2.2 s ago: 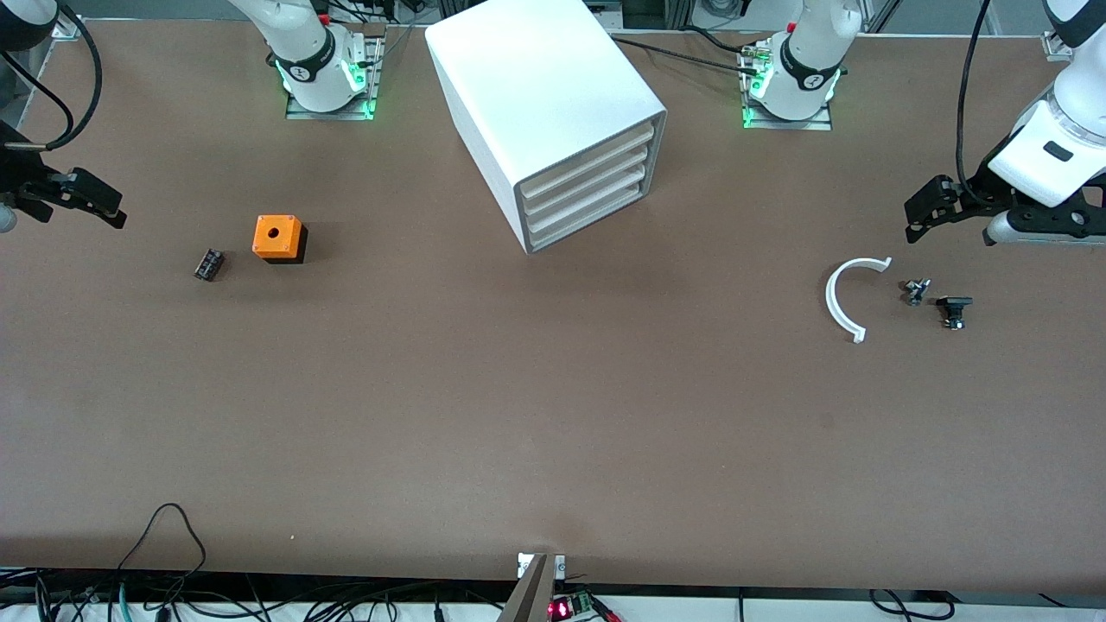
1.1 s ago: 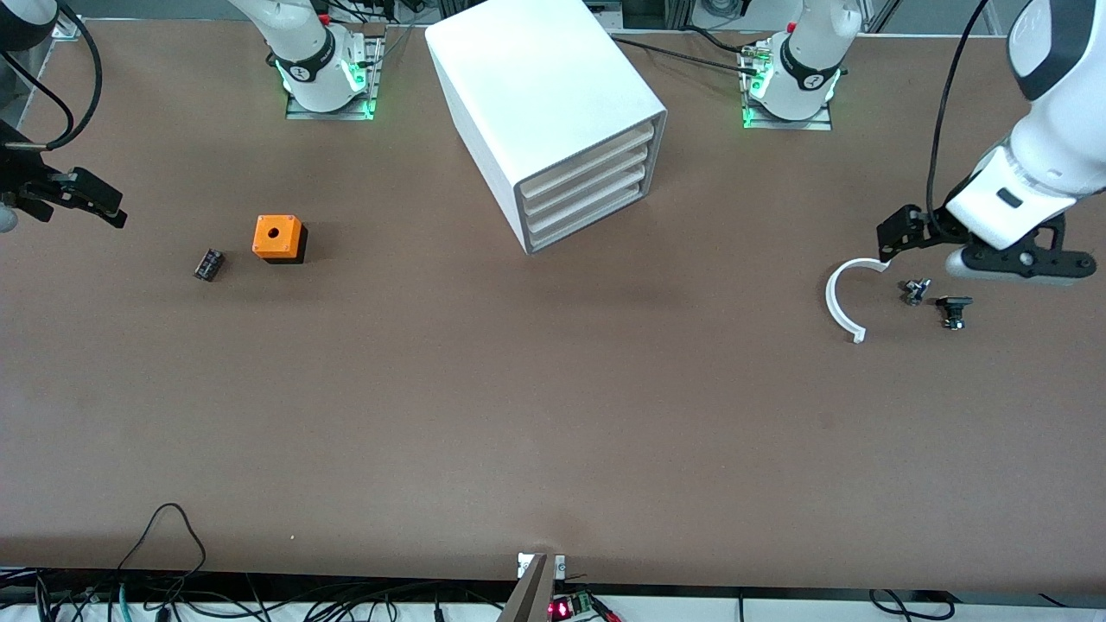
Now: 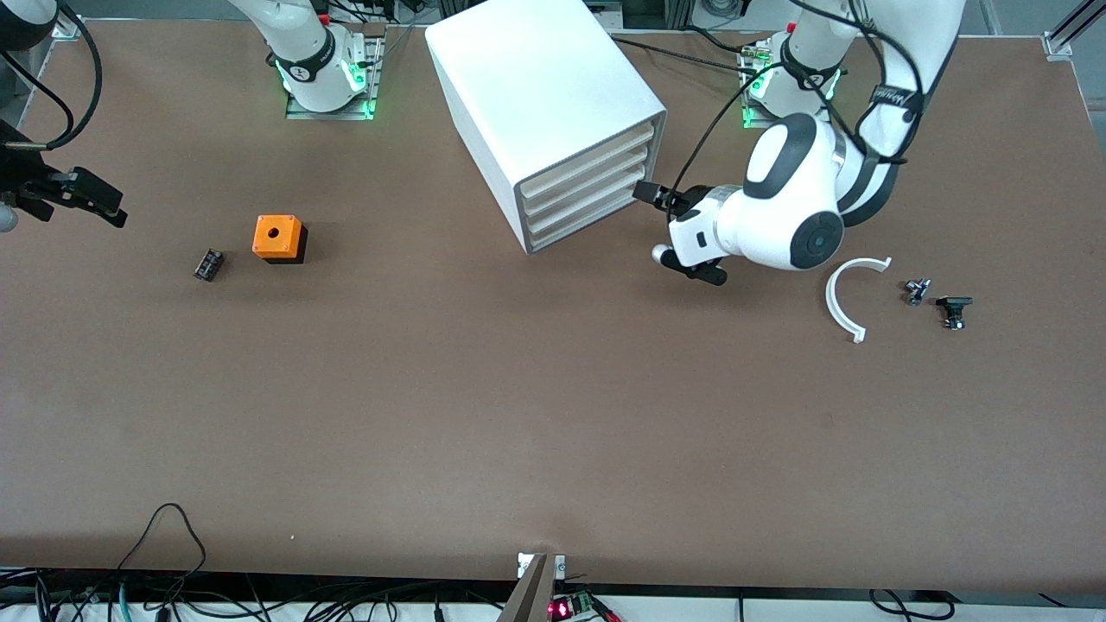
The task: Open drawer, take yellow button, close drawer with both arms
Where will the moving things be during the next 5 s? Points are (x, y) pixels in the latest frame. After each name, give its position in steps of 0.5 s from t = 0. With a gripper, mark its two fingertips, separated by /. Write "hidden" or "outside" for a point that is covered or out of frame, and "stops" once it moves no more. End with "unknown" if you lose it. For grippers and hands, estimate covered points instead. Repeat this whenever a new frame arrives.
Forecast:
white drawer: (560, 107) (560, 107) (560, 107) (576, 137) (595, 172) (600, 181) stops
robot's left gripper: (637, 189)/(678, 206) (606, 161)/(640, 174) (604, 146)/(623, 154) (614, 163)/(626, 167) (637, 228)/(651, 235) (682, 269)/(717, 285) (813, 271)/(871, 293) (932, 237)/(1007, 252) (948, 237)/(1025, 250) stops
robot's right gripper: (52, 215)/(120, 222) (52, 215)/(119, 222) (52, 215)/(119, 222) (53, 216)/(120, 222) (109, 250)/(169, 251) (248, 277)/(306, 264) (326, 289)/(384, 266) (510, 290)/(554, 248) (566, 281)/(582, 229) (593, 261)/(597, 210) (589, 250)/(591, 200)

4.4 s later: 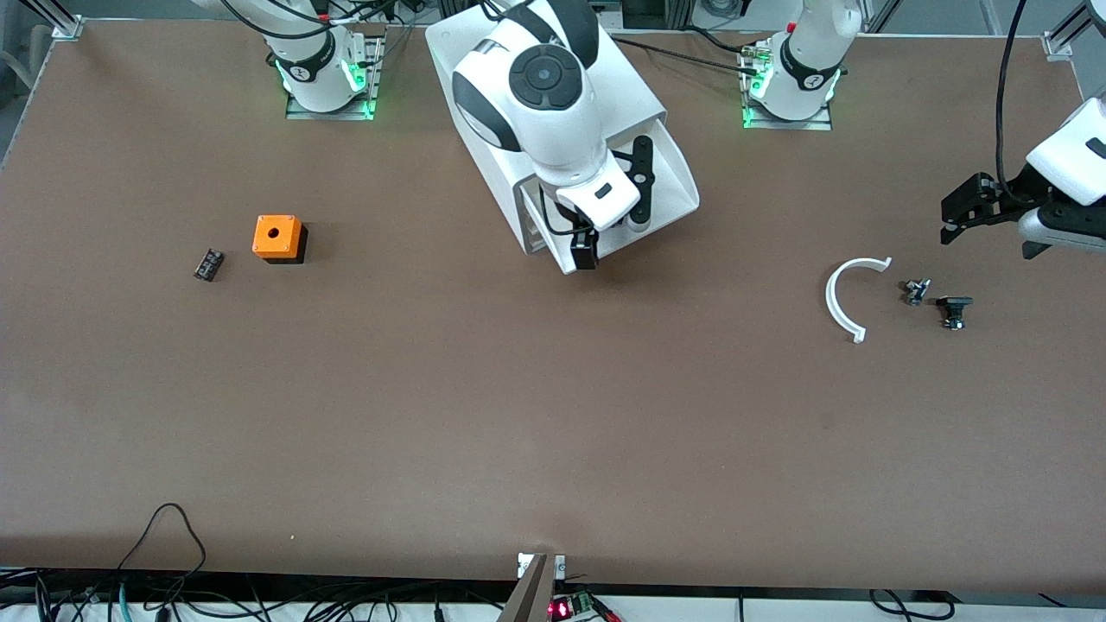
white drawer: (600, 181) (600, 181) (600, 181) (600, 181) (600, 181) (600, 181) (600, 181) (600, 181) (600, 181) (591, 169) (570, 129)
yellow button with black body: hidden hidden hidden (596, 216) (597, 213) (598, 205) (573, 214) (481, 247) (342, 289) (261, 323) (247, 325)
robot's left gripper: (946, 237)/(1023, 250) (944, 237)/(1021, 251) (943, 237)/(1019, 251) (942, 237)/(1019, 251) (943, 238)/(1021, 252) (921, 258)/(998, 271) (827, 295)/(893, 299) (716, 317)/(770, 313) (653, 289)/(700, 275) (612, 247)/(656, 229) (585, 208)/(630, 193)
robot's right gripper: (589, 264)/(594, 212) (591, 251)/(593, 201) (592, 241)/(592, 191) (596, 234)/(594, 186) (596, 228)/(595, 198) (596, 213)/(595, 192) (588, 221)/(588, 199) (479, 277)/(488, 253) (302, 335)/(324, 316) (252, 327)/(275, 321) (230, 330)/(251, 328)

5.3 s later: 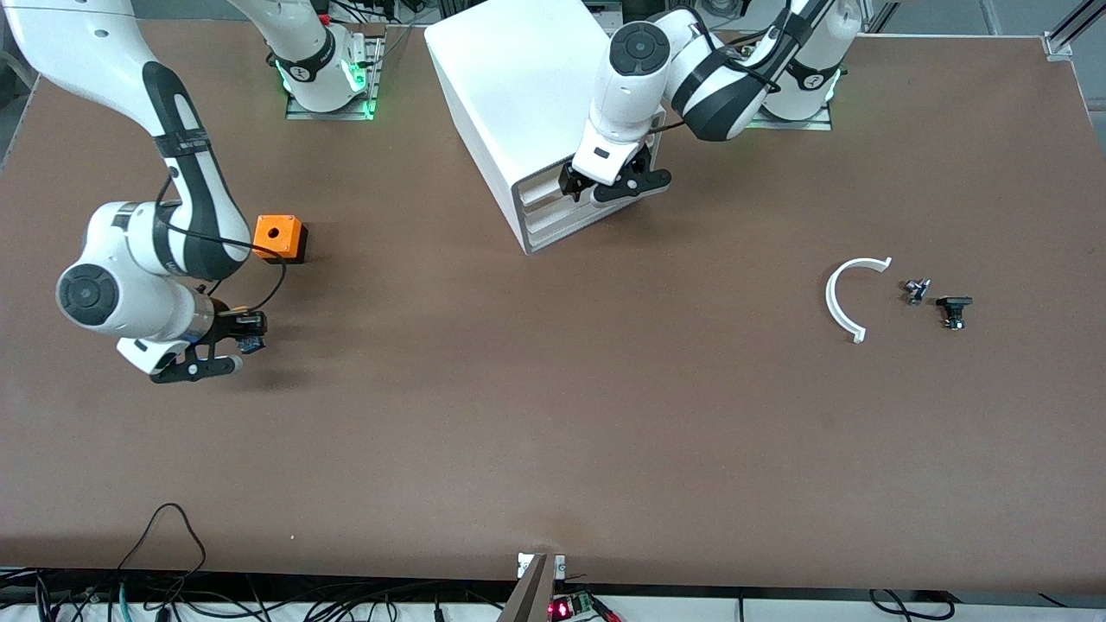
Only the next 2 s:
robot's left gripper: (578, 195)/(623, 182) (575, 192)/(620, 179) (625, 255)/(672, 242) (742, 285)/(801, 286) (878, 257)/(950, 269)
robot's right gripper: (236, 333)/(257, 330) (255, 324)/(276, 322) (213, 314)/(261, 321) (163, 300)/(221, 308) (87, 274)/(155, 285)

